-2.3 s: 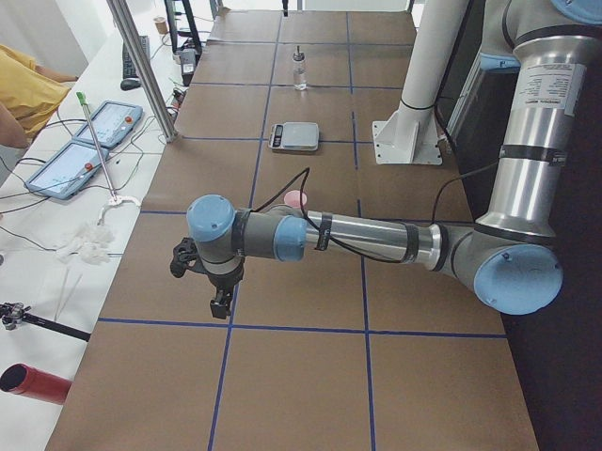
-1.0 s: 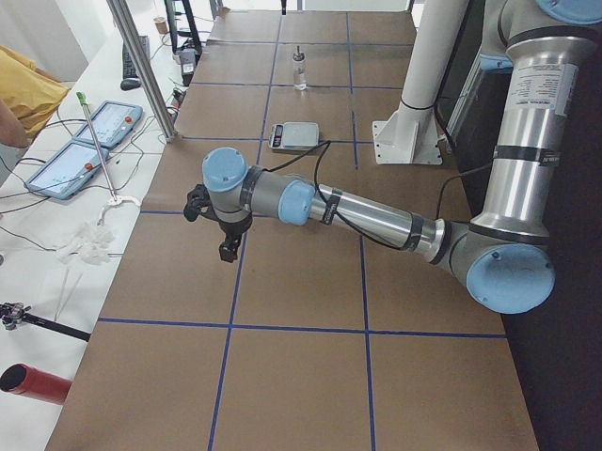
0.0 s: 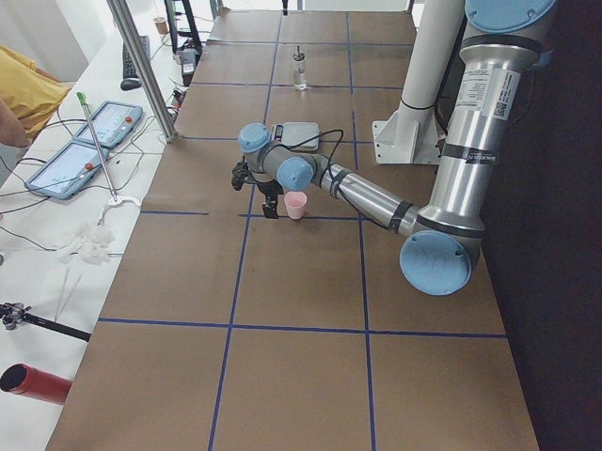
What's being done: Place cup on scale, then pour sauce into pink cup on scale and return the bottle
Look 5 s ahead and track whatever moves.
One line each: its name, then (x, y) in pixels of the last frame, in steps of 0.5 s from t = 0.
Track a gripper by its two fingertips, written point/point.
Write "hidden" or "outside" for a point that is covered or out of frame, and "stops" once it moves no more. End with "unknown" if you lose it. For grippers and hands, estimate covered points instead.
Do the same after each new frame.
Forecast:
pink cup: (295, 205) (295, 205) (295, 205) (294, 200) (290, 181) (286, 162) (285, 144) (293, 130) (298, 122) stops
robot's left gripper: (276, 218)/(282, 196) (283, 222)/(289, 201) (288, 221)/(294, 202) (293, 219)/(299, 202) (295, 213)/(296, 208) (282, 186)/(282, 186) (289, 144)/(289, 143) (298, 127)/(298, 127) stops

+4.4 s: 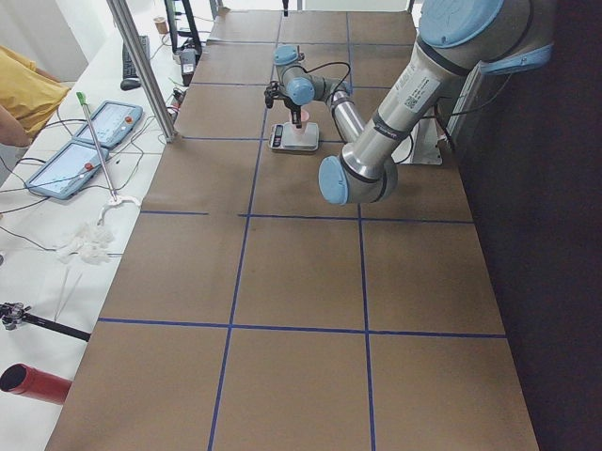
robot's left gripper: (300, 128)/(300, 128) (300, 129)/(300, 128) (300, 132)/(300, 125) (295, 120)/(296, 111) (295, 123)/(296, 114) (295, 124)/(296, 115) (294, 125)/(294, 115) (292, 124)/(293, 115) (292, 127)/(292, 117) stops
robot's right gripper: (290, 18)/(290, 12) (290, 18)/(290, 12) (289, 18)/(289, 12) (289, 18)/(287, 12) (291, 20)/(292, 16) (301, 35)/(301, 30) (308, 50)/(307, 43) (311, 61)/(310, 51) (313, 72)/(314, 61) (310, 80)/(311, 70) (304, 78)/(306, 68)

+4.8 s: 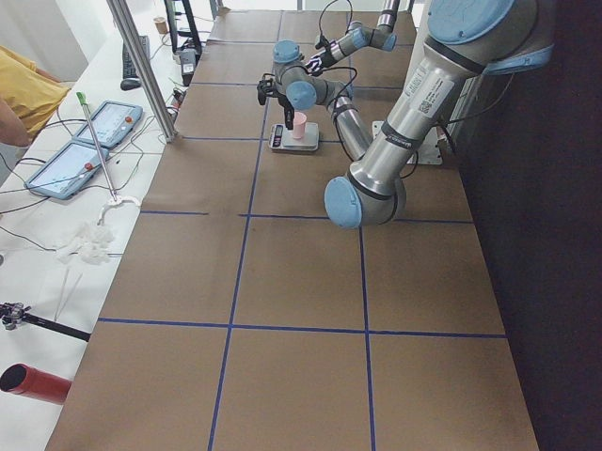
clear glass sauce bottle: (299, 70) (299, 70) (299, 70) (299, 70) (299, 70) (299, 70) hidden (295, 73) (294, 78) (293, 83) (292, 86)
robot's left gripper: (291, 130)/(292, 120) (291, 131)/(291, 121) (291, 131)/(291, 120) (291, 131)/(291, 121) (291, 132)/(292, 122) (291, 132)/(291, 122) (287, 132)/(288, 121) (272, 148)/(275, 137) (258, 170)/(264, 159) (253, 183)/(260, 172) (253, 185)/(260, 175)
robot's right gripper: (306, 80)/(308, 69) (302, 77)/(305, 66) (301, 78)/(303, 67) (300, 79)/(302, 68) (299, 78)/(300, 69) (295, 73)/(297, 65) (293, 76)/(293, 67) (290, 88)/(291, 78) (294, 97)/(293, 85) stops

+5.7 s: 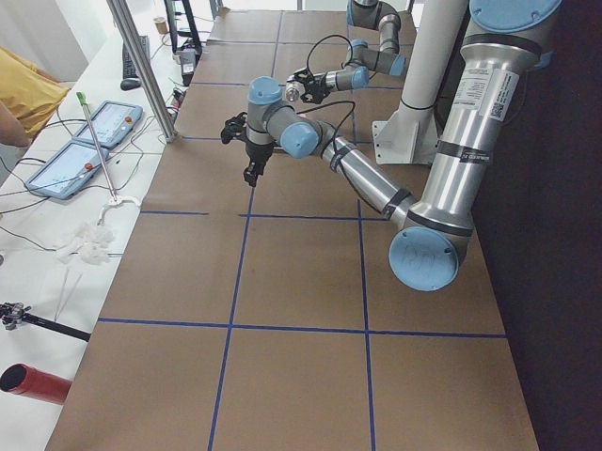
clear glass sauce bottle: (292, 91) (291, 91) (290, 90) (289, 88) (289, 86) (290, 81) (291, 77) (293, 72) (295, 67) stops
robot's right gripper: (295, 96)/(290, 82) (293, 95)/(288, 82) (292, 92)/(287, 80) (290, 89)/(286, 77) (288, 86)/(284, 75) (288, 81)/(284, 70) (290, 80)/(287, 66) (294, 86)/(292, 71) (296, 80)/(295, 65) (297, 74)/(297, 62) (296, 69)/(297, 59)

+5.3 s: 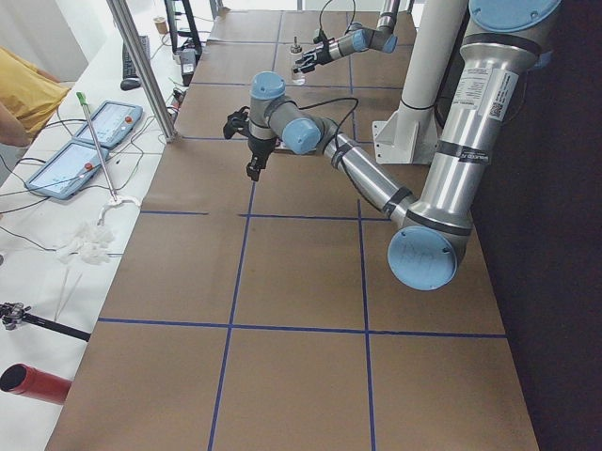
robot's left gripper: (256, 180)/(262, 169) (255, 180)/(262, 168) (256, 179)/(263, 168) (257, 177)/(264, 165) (261, 173)/(268, 161) (263, 171)/(270, 159) (263, 172)/(270, 160) (263, 172)/(270, 160) (262, 176)/(269, 164) (261, 182)/(268, 170) (250, 195)/(259, 184)
robot's right gripper: (296, 72)/(298, 64) (297, 77)/(300, 71) (297, 79)/(300, 72) (297, 79)/(300, 70) (298, 79)/(301, 69) (304, 80)/(306, 70) (314, 79)/(315, 67) (322, 70)/(322, 60) (324, 66)/(323, 56) (314, 55)/(313, 46) (293, 35)/(292, 26)

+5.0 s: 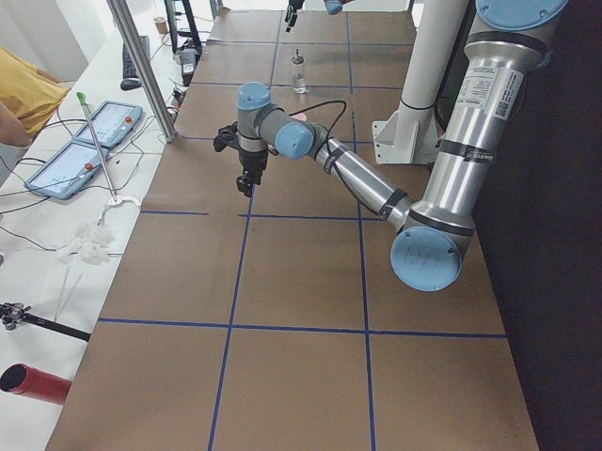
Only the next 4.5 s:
robot's left gripper: (249, 196)/(257, 185) (217, 244)/(227, 230) (203, 287)/(218, 257) (229, 290)/(240, 258) (250, 293)/(257, 260) (257, 313)/(261, 279) (251, 306)/(257, 273) stops
robot's right gripper: (291, 33)/(290, 24) (286, 9)/(282, 0) (289, 7)/(285, 1) (290, 12)/(287, 5) stops

